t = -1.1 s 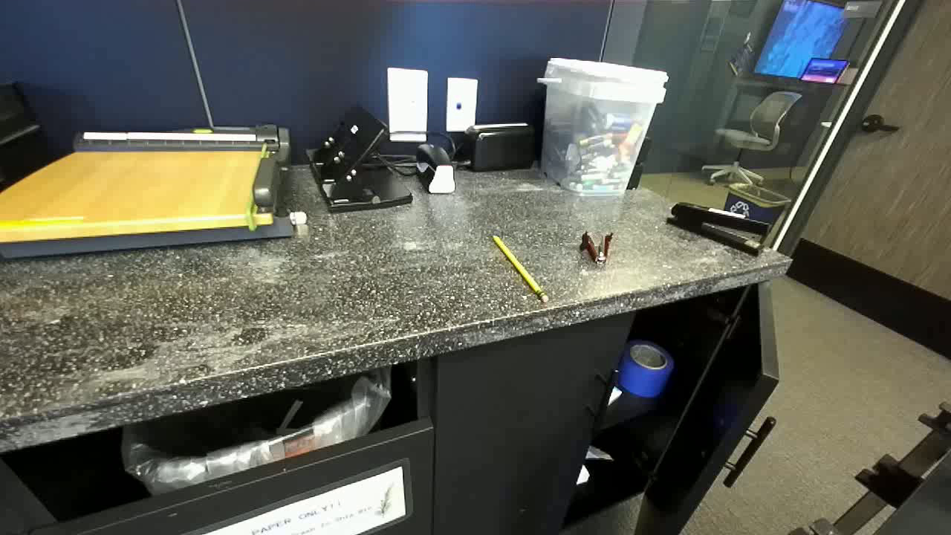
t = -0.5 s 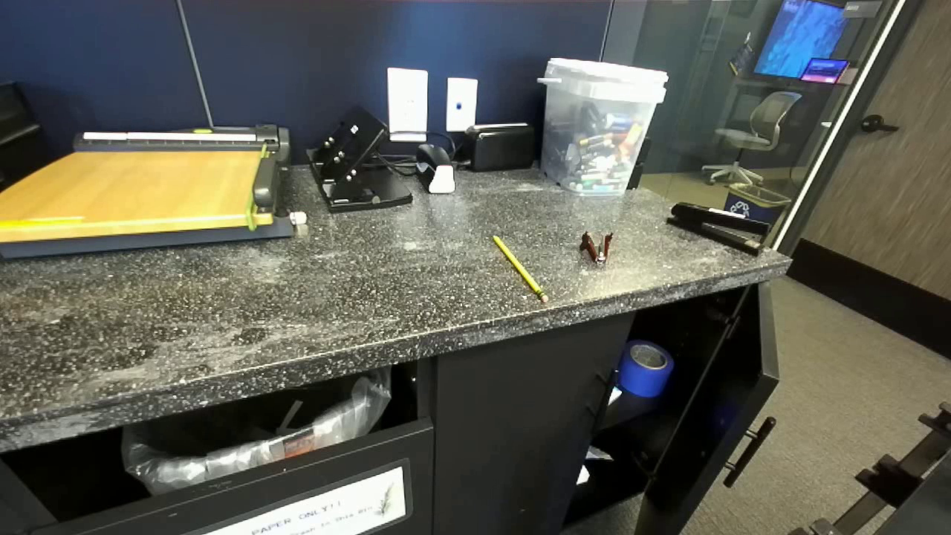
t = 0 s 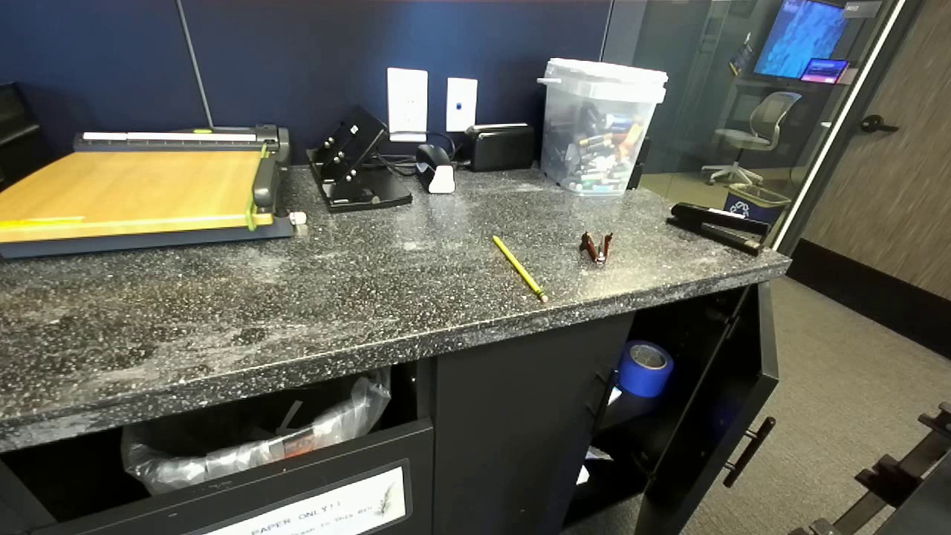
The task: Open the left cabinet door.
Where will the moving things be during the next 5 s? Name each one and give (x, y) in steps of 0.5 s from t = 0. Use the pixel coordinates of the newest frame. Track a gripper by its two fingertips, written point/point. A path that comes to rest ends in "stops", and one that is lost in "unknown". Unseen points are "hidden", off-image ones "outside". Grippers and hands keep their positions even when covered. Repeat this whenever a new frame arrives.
gripper: outside outside (876, 363)/(795, 380) (743, 381)/(669, 397) (679, 394)/(613, 408) (645, 393)/(585, 404) (635, 386)/(577, 389) (631, 380)/(574, 381) (629, 375)/(572, 375) (614, 375)/(581, 375) (611, 369)/(603, 369)

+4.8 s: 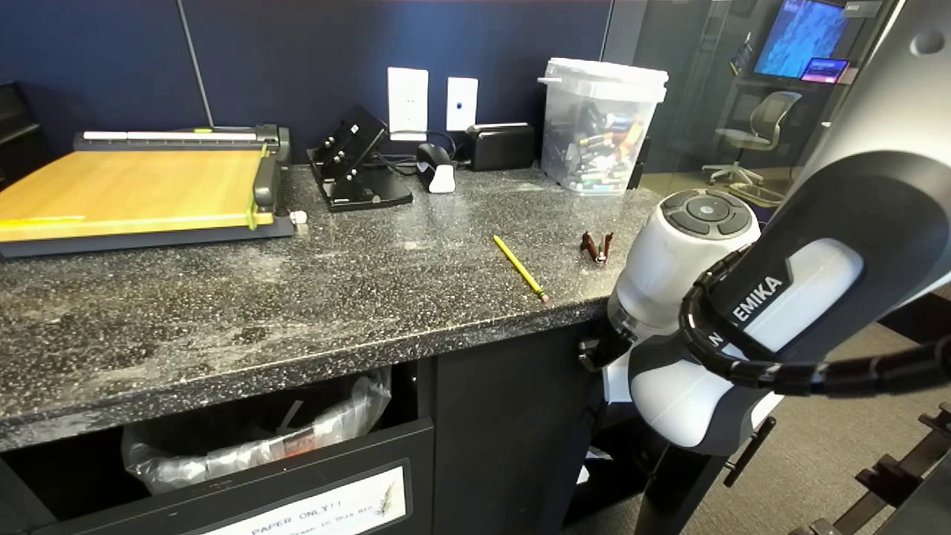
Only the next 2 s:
black cabinet door: (517, 440) (517, 440) (519, 442) (530, 459) (535, 467)
gripper: (613, 370)/(598, 370) (613, 370)/(605, 371) (624, 386)/(615, 388) (644, 444)/(635, 446) (648, 457)/(634, 459)

